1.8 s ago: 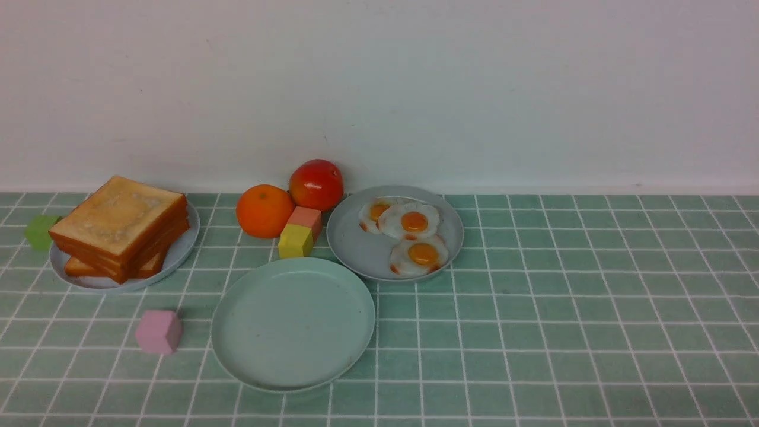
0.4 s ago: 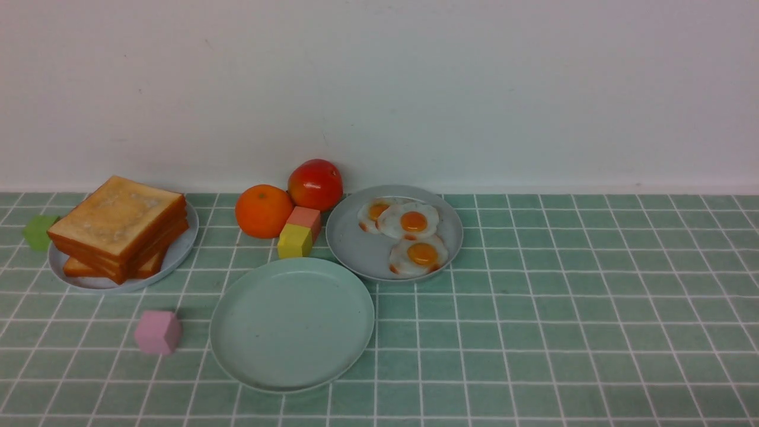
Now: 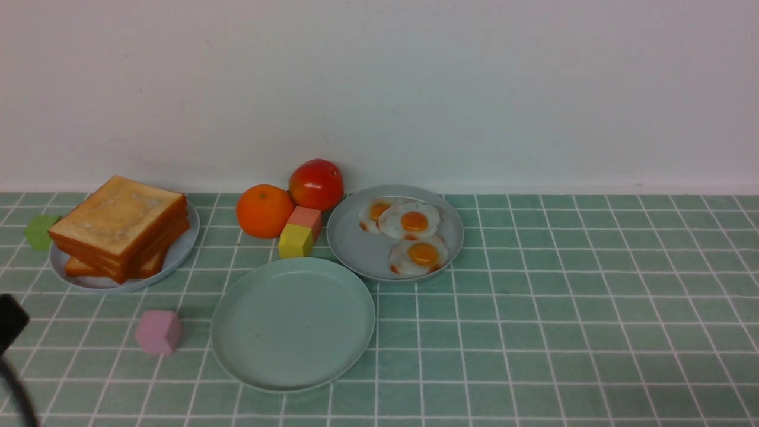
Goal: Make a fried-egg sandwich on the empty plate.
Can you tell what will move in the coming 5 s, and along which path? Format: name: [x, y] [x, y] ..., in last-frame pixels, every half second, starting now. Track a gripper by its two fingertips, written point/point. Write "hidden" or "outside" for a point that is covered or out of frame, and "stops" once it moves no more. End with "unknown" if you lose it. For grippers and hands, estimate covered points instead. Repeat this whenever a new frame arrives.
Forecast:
toast slice: [119, 219] [119, 219] [119, 219] [116, 209] [114, 199] [111, 189] [282, 289] [299, 316] stops
robot's left gripper: outside [134, 245]/[134, 245] [110, 213]/[120, 215] [115, 236]/[154, 247] [129, 242]/[135, 243] [130, 199]/[137, 200] [303, 313]/[308, 317] [302, 321]/[331, 338] [236, 203]/[236, 203] [168, 282]/[168, 282] [166, 280]/[166, 280]
robot's right gripper: outside outside outside outside outside outside outside outside [541, 201]/[562, 201] [429, 207]/[447, 209] [422, 214]/[444, 218]

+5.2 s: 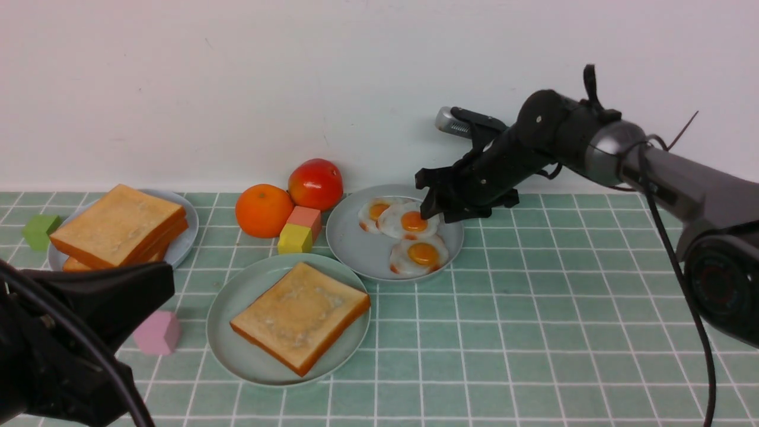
robot's right gripper: [422, 212]/[445, 216] [420, 208]/[441, 213] [417, 209]/[439, 215] [419, 211]/[430, 215] [427, 203]/[431, 204] [438, 189]/[438, 189] [394, 238]/[396, 235] [372, 244]/[398, 213] [377, 254]/[401, 224] [392, 245]/[397, 237] [396, 208]/[397, 208]

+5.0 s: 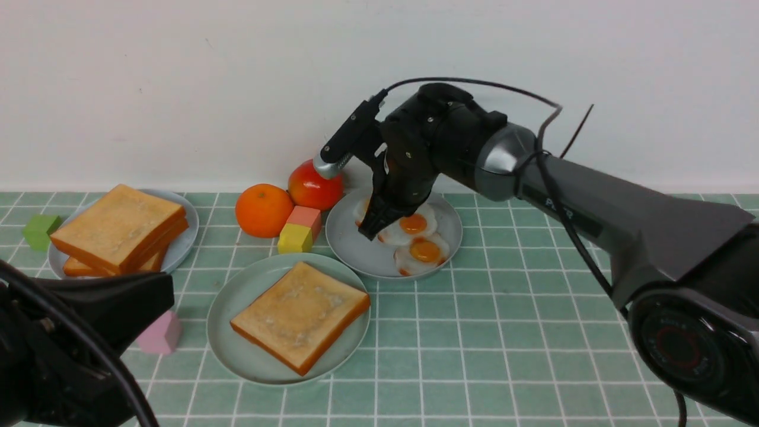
robot's left gripper: [163, 287]/[168, 289] [162, 292]/[168, 295] [161, 295]/[167, 297] [160, 298]/[168, 301] [160, 303]/[168, 306] stops
robot's right gripper: [396, 206]/[396, 206] [368, 232]/[389, 215] [367, 234]/[398, 211] [371, 245]/[400, 222] [384, 236]/[398, 224] [402, 200]/[402, 200] [433, 215]/[433, 214] [424, 212]/[452, 219] [416, 216]/[444, 225] [416, 216]/[441, 225] [431, 215]/[436, 217]

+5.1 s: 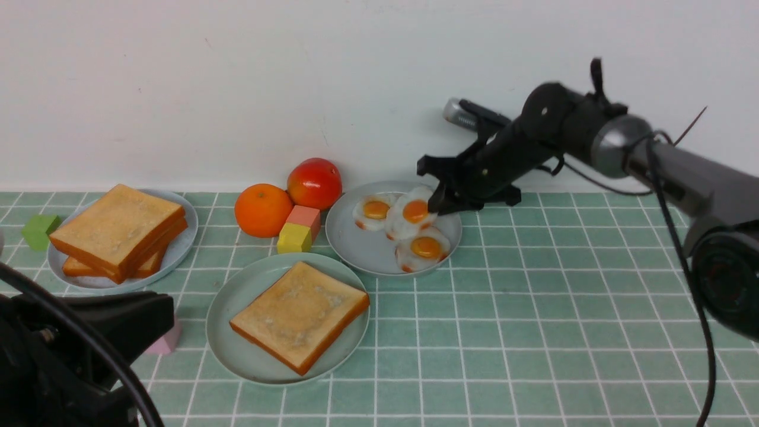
toast slice: [120, 230] [120, 230] [120, 230] [120, 230] [120, 230] [120, 230] [120, 230] [120, 230] [120, 230] [117, 221] [181, 243]
fried egg: [412, 212] [423, 179] [395, 229] [320, 286] [304, 300] [303, 304] stops
robot's left gripper: [158, 306]/[169, 310] [158, 306]/[169, 310] [157, 306]/[169, 310] [157, 306]/[169, 310] [159, 307]/[171, 311] [167, 329]/[180, 333] [173, 261]/[173, 261] [116, 225]/[131, 229] [123, 251]/[151, 263] [133, 254]/[136, 255] [146, 224]/[147, 224]
robot's right gripper: [432, 205]/[436, 207] [442, 158]/[447, 159] [435, 203]/[440, 204] [330, 277]/[335, 279] [315, 295]/[331, 303] [396, 225]/[412, 226] [665, 213]/[666, 213] [694, 256]/[696, 255] [680, 274]/[682, 273] [672, 280]/[676, 279] [687, 282]/[691, 280]

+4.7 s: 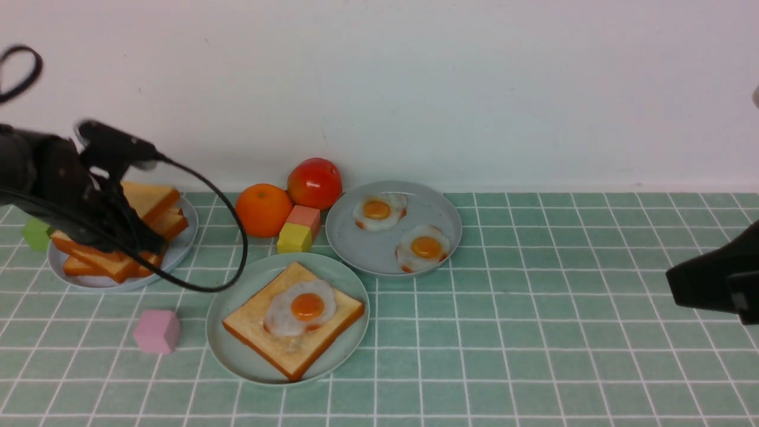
toast slice: [115, 215] [225, 262] [285, 307] [290, 312] stops
robot's left gripper: [129, 241]/[130, 241] [220, 278]/[221, 278] [287, 331]/[287, 331] [287, 323]/[302, 337] [293, 282]/[305, 289] [121, 330]/[121, 330] [108, 399]/[108, 399] [111, 406]/[111, 406] stops
robot's right gripper: [673, 283]/[677, 282] [700, 278]/[704, 276] [704, 303]/[709, 300] [723, 321]/[728, 318] outside outside outside outside outside outside outside

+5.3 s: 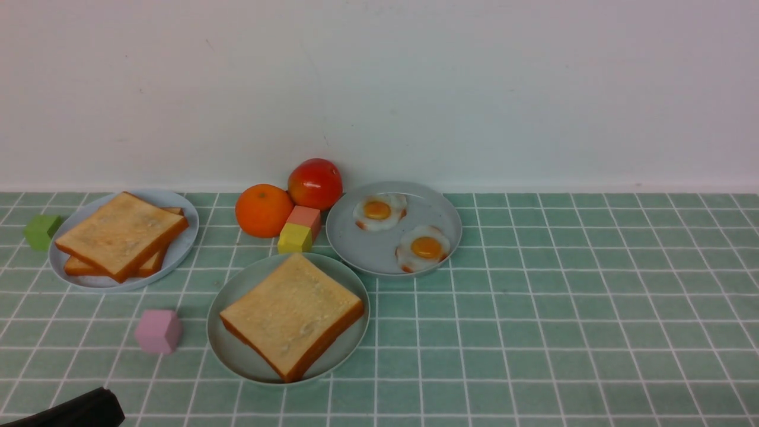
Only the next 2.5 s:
robot's left gripper: [111, 406]/[113, 408] outside outside stops

